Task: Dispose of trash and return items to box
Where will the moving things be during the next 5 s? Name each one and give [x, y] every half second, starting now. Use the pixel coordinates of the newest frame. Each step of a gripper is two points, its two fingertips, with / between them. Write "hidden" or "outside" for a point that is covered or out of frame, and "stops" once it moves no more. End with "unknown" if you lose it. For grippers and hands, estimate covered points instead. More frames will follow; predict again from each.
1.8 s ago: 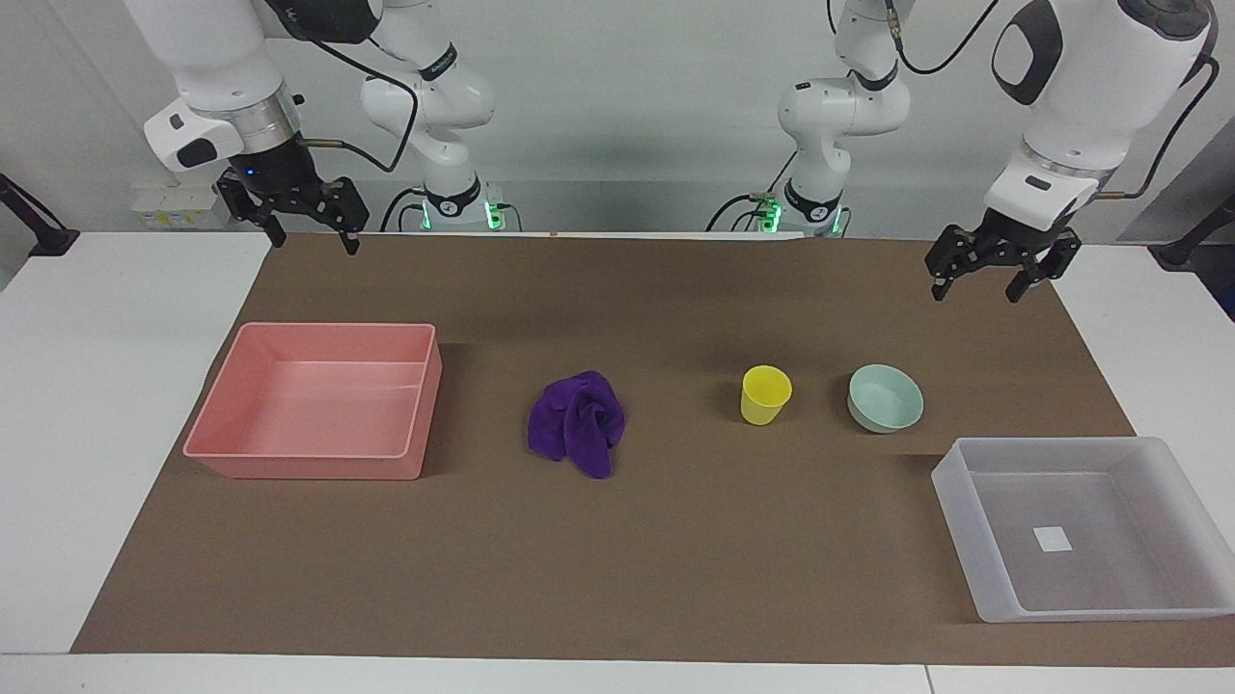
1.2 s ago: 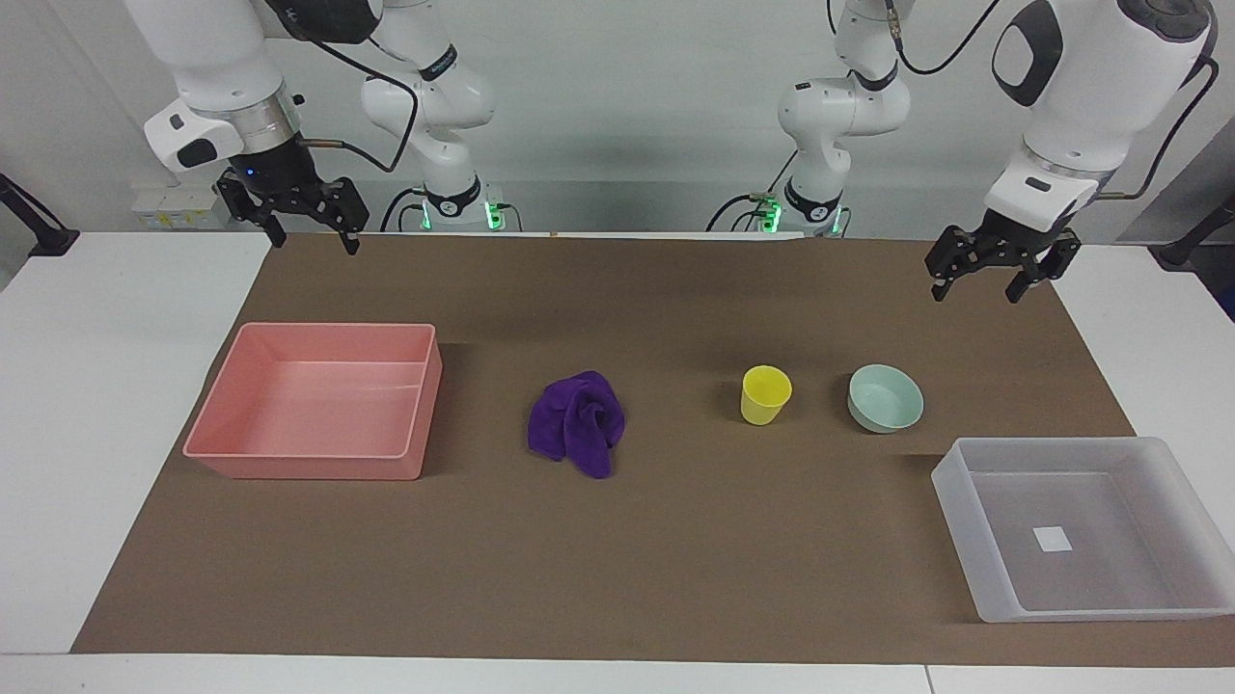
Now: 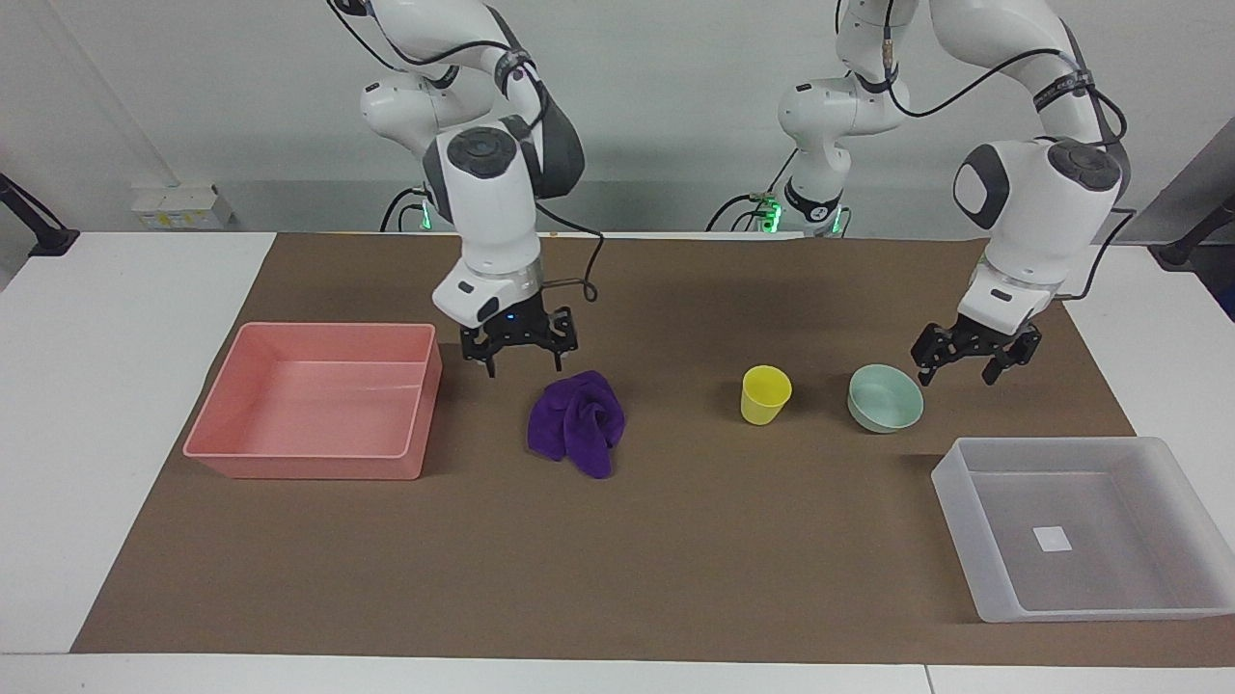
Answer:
purple cloth: [577, 420] [577, 422] [577, 427] [569, 422] [504, 386] [364, 376] [325, 387] [335, 402] [349, 408] stops
pale green bowl: [886, 397] [886, 397] [886, 397] [884, 408] [918, 400] [1014, 438] [1054, 501] [1055, 542] [1047, 545] stops
robot's left gripper: [928, 384]/[987, 383] [905, 414]/[959, 411] [892, 414]/[939, 412] [915, 415]/[919, 415] [956, 393]/[957, 393] [1056, 425]/[1058, 425] [1115, 503]/[1116, 503] [1095, 535]/[1096, 535] [1076, 538]/[1090, 535] [1049, 497]/[1110, 492] [901, 420]/[963, 421]
robot's right gripper: [496, 373]/[557, 367] [547, 407]/[601, 400] [560, 415]/[594, 410] [569, 408]/[574, 407] [505, 360]/[512, 360] [343, 362]/[350, 362] [303, 371]/[309, 371] [325, 393]/[331, 393] [317, 394]/[360, 396] [283, 343]/[345, 347] [281, 287]/[345, 294]

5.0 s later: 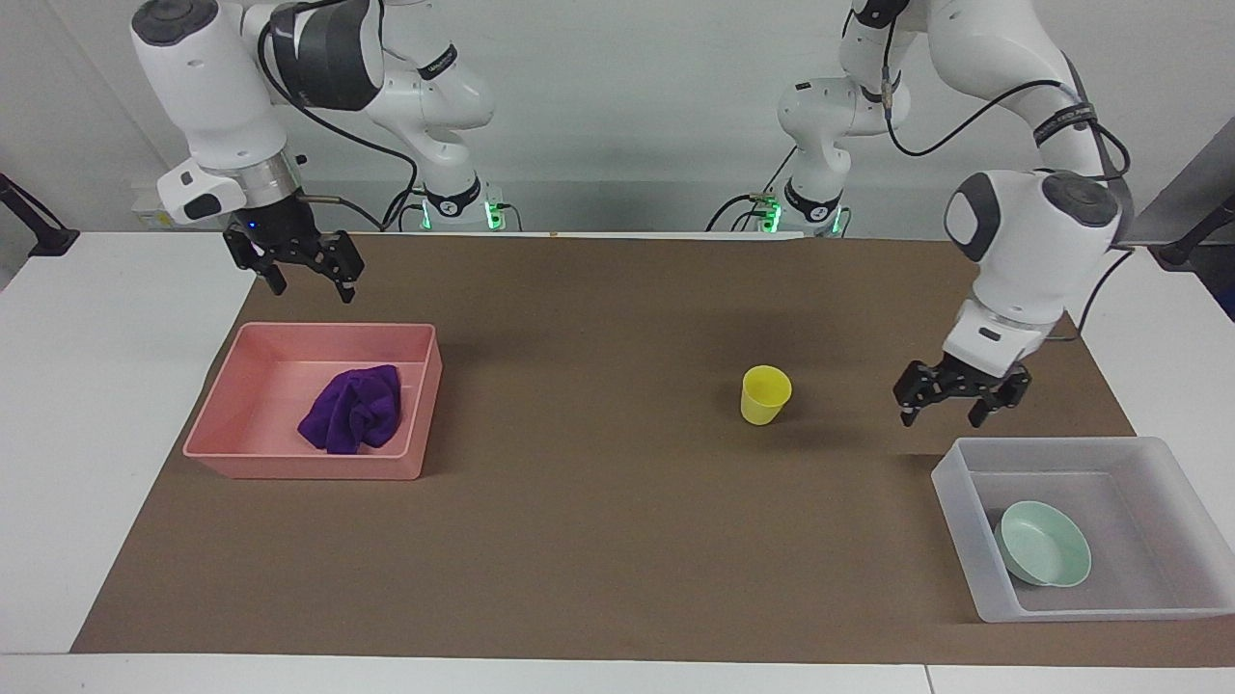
yellow cup: [764, 393] [764, 393] [763, 393] [768, 394] [867, 411] [988, 437] [1052, 483] [1058, 512] [1044, 520] stops
robot's left gripper: [916, 424]/[978, 424] [802, 400]/[859, 407] [764, 392]/[808, 399] [783, 398]/[784, 398] [872, 410]/[874, 410] [1030, 431]/[1032, 431] [1085, 478]/[1086, 477] [1082, 513]/[1084, 513] [1065, 516]/[1067, 515] [1058, 519]/[1083, 511] [1057, 485]/[1120, 482]
robot's right gripper: [284, 293]/[348, 300] [242, 234]/[309, 245] [255, 245]/[321, 254] [254, 245]/[321, 254] [257, 246]/[324, 255] stops

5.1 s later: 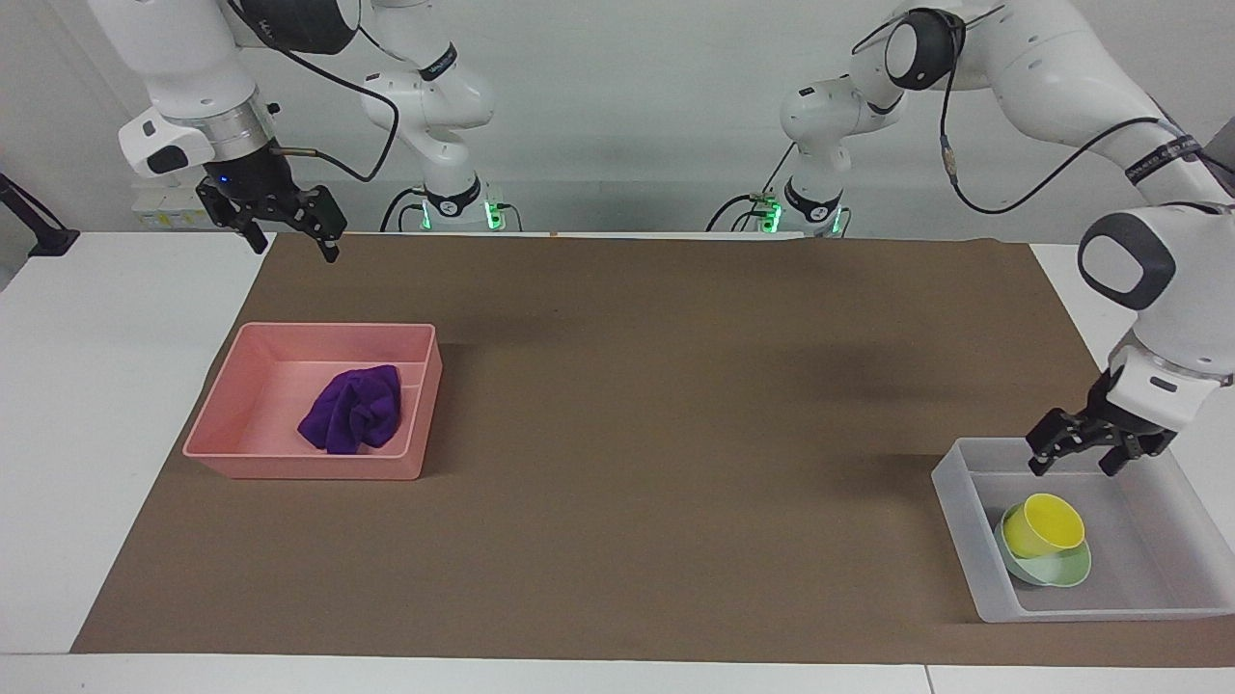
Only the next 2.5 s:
robot's left gripper: [1038, 466]/[1103, 465] [948, 364]/[1020, 371] [919, 297]/[990, 303] [935, 272]/[1009, 278] stops

